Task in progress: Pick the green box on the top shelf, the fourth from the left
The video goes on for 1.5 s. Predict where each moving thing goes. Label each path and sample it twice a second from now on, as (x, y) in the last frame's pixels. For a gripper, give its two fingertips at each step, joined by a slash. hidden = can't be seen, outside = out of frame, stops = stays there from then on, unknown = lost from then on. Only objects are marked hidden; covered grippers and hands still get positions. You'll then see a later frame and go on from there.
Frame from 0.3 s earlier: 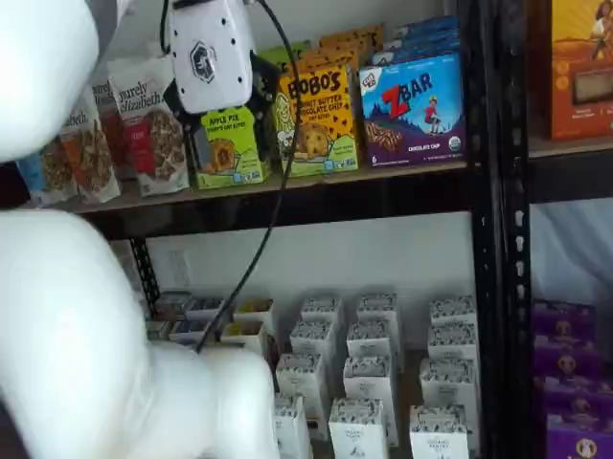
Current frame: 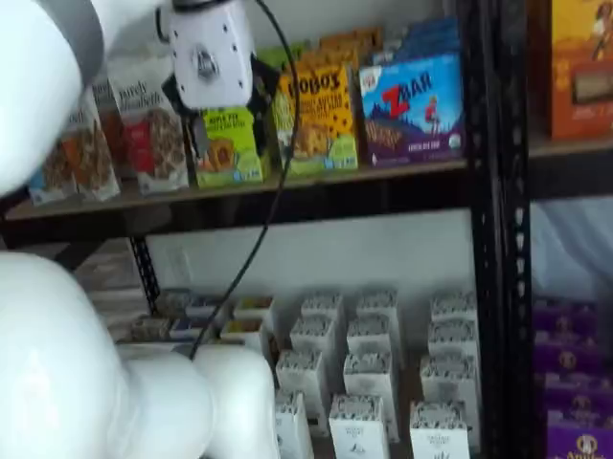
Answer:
white gripper with black fingers: (201, 158)/(261, 155) (201, 162)/(259, 158) (199, 156)/(255, 151) (197, 150)/(251, 144)

